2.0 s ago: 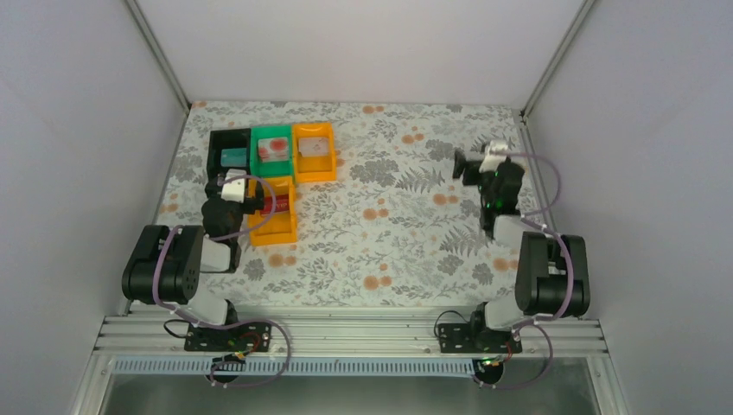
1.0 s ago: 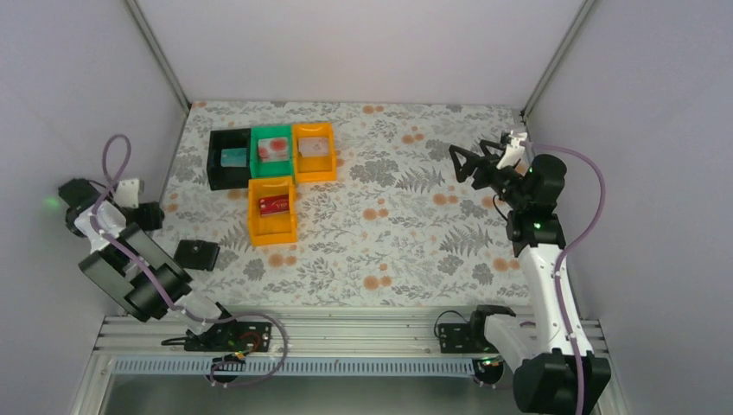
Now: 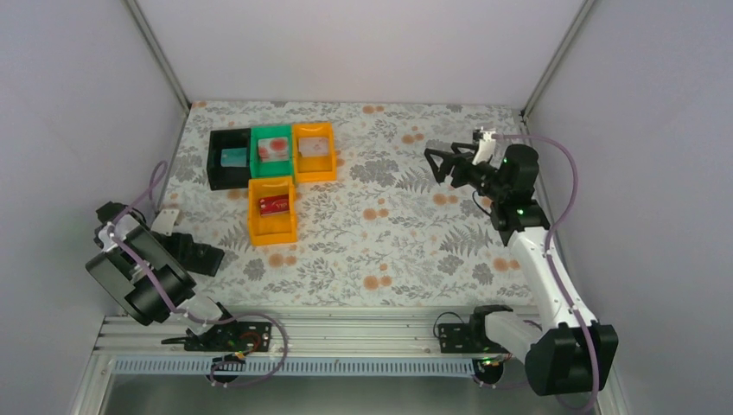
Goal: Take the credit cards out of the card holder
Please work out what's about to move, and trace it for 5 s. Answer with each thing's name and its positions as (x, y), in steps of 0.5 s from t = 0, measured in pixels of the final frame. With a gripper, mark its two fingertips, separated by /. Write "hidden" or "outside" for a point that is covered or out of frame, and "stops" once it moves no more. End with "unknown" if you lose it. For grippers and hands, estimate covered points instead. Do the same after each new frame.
black card holder: (203, 258) (203, 258) (202, 258) (201, 243) (211, 181) (240, 171) (253, 168) (279, 146) (286, 137) (293, 128) (301, 131)
robot's left gripper: (170, 250)/(195, 251) (174, 259)/(199, 260) (187, 259)/(193, 259) (188, 251)/(190, 251) (198, 160)/(199, 162) (241, 150)/(242, 152) (246, 145)/(254, 167) (251, 113)/(266, 156) (284, 140)/(286, 174) (296, 144)/(297, 157) (297, 150)/(297, 154)
robot's right gripper: (427, 150)/(453, 144) (417, 150)/(444, 143) (411, 153)/(437, 146) (407, 150)/(432, 141) (314, 158)/(332, 136) (249, 185)/(260, 159) (264, 177)/(266, 173) (297, 159)/(299, 154) (298, 144)/(299, 138) (293, 139)/(295, 133) (288, 157)/(297, 123)

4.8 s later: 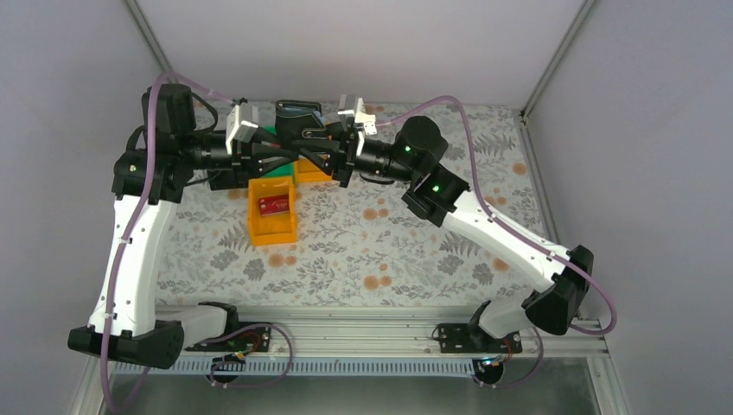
black card holder: (298, 122) (306, 146) (309, 156) (312, 168) (310, 173) (306, 167) (299, 146) (293, 138) (292, 138) (291, 138) (296, 147)
robot's left gripper: (296, 148)/(297, 152) (297, 164)/(298, 169) (296, 170)/(296, 175) (299, 164)/(299, 193) (300, 168)/(300, 173) (304, 175)/(304, 178) (295, 145)/(297, 148) (290, 140)/(293, 142) (289, 140)/(292, 142) (285, 137)/(288, 139) (291, 149)/(293, 151)
robot's right gripper: (293, 141)/(294, 135) (292, 163)/(300, 114) (298, 149)/(306, 124) (306, 152)/(307, 148) (303, 156)/(304, 151) (299, 158)/(300, 153) (333, 124)/(349, 119) (303, 138)/(316, 133) (294, 138)/(305, 134) (300, 136)/(301, 136) (342, 142)/(355, 137)

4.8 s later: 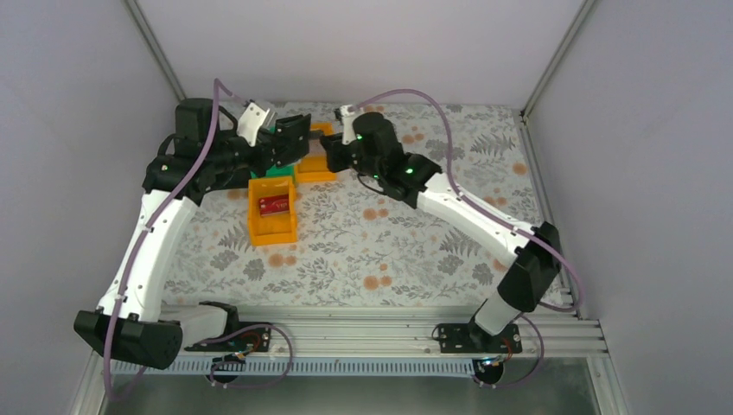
black card holder: (291, 138) (301, 158) (302, 171) (300, 181) (299, 187) (301, 181) (302, 162) (304, 148) (293, 148) (293, 157) (300, 166)
robot's left gripper: (287, 140)/(289, 142) (295, 159)/(297, 162) (298, 169)/(298, 173) (298, 182)/(297, 187) (297, 188)/(297, 193) (298, 182)/(298, 186) (279, 135)/(300, 168) (286, 135)/(309, 160) (272, 132)/(300, 158) (252, 129)/(283, 158) (256, 140)/(283, 173)
robot's right gripper: (325, 136)/(325, 136) (349, 177)/(364, 150) (343, 174)/(346, 140) (323, 182)/(323, 158) (313, 196)/(312, 163) (306, 183)/(306, 177) (313, 149)/(316, 146) (305, 144)/(308, 142) (295, 144)/(299, 142) (306, 152)/(309, 150) (316, 160)/(319, 158)

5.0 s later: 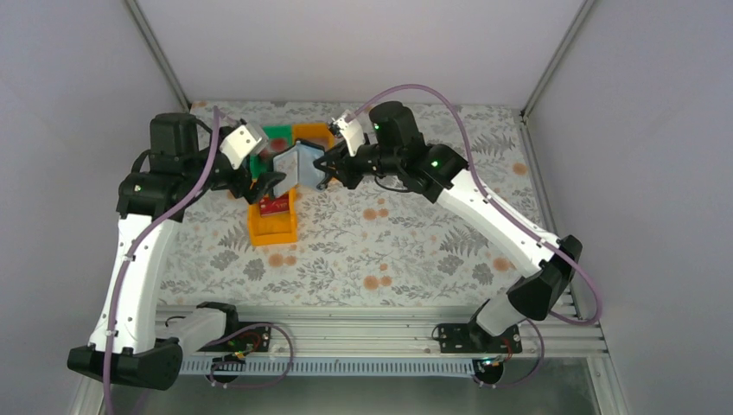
black card holder: (300, 166) (321, 169) (322, 158) (322, 155) (319, 155) (318, 155) (318, 155) (316, 154) (312, 156) stops
robot's left gripper: (257, 141)/(283, 174) (260, 148)/(282, 183) (283, 137)/(305, 168) (307, 125)/(331, 153) (304, 128)/(324, 153) (294, 130)/(319, 160) (302, 131)/(325, 161) (285, 126)/(308, 150) (289, 139)/(298, 150) (293, 156)/(293, 157) (290, 157)/(290, 158)
robot's right gripper: (317, 160)/(319, 158) (330, 160)/(332, 158) (329, 150)/(332, 149) (329, 147)/(332, 146) (328, 148)/(330, 146) (325, 150)/(327, 149) (324, 150)/(327, 149) (325, 149)/(327, 148) (325, 153)/(327, 151) (332, 166)/(340, 155) (327, 171)/(345, 144)

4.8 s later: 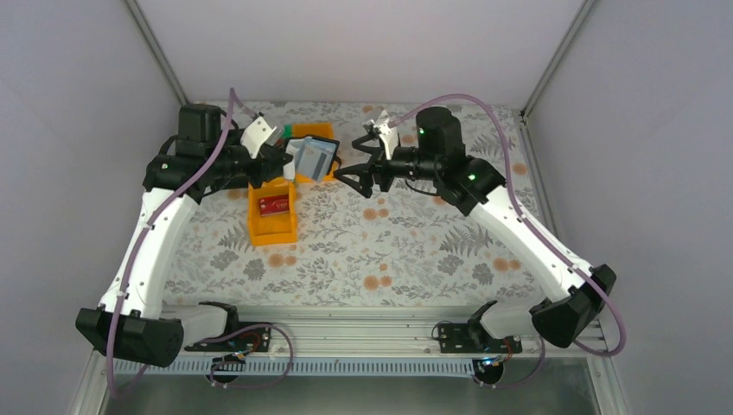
black card holder: (312, 158) (312, 168) (311, 173) (309, 172) (307, 171) (315, 196) (319, 176) (317, 175) (313, 188) (307, 202) (299, 198)
robot's left gripper: (289, 155)/(290, 155) (293, 164)/(294, 165) (284, 158)/(291, 170) (273, 150)/(298, 175) (268, 137)/(297, 163) (275, 152)/(294, 187) (274, 160)/(289, 199) (239, 160)/(268, 200) (279, 180)/(297, 216) (290, 201)/(296, 210) (287, 202)/(287, 203)
robot's right gripper: (334, 172)/(353, 144) (323, 173)/(327, 159) (327, 166)/(328, 163) (339, 153)/(342, 152) (319, 169)/(321, 167) (321, 188)/(322, 185) (337, 167)/(339, 165) (338, 153)/(339, 150) (327, 186)/(329, 183) (319, 192)/(320, 189) (318, 197)/(323, 180)

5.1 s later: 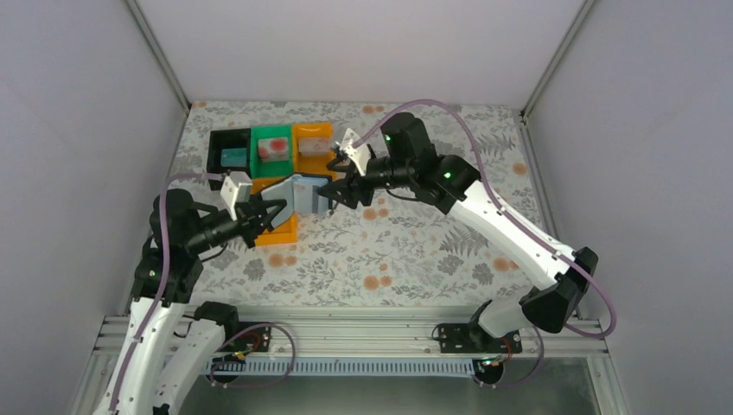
black card holder: (297, 196) (289, 196) (281, 196) (282, 199) (296, 210) (294, 200) (299, 155) (294, 172) (289, 189) (284, 199) (281, 195)
robot's left gripper: (283, 198)/(283, 199) (276, 201)/(276, 201) (267, 199)/(267, 199) (278, 209)/(279, 210) (283, 218)/(283, 219) (279, 206)/(280, 209) (241, 175)/(259, 185) (271, 191)/(279, 201) (272, 196)/(278, 205) (274, 197)/(280, 209) (274, 196)/(274, 196)
robot's right gripper: (319, 189)/(328, 165) (325, 169)/(335, 147) (299, 173)/(311, 159) (312, 190)/(320, 154) (320, 211)/(314, 173) (319, 206)/(318, 201) (326, 150)/(329, 148) (295, 176)/(297, 173) (297, 204)/(298, 200) (293, 204)/(294, 200) (292, 201)/(292, 196)

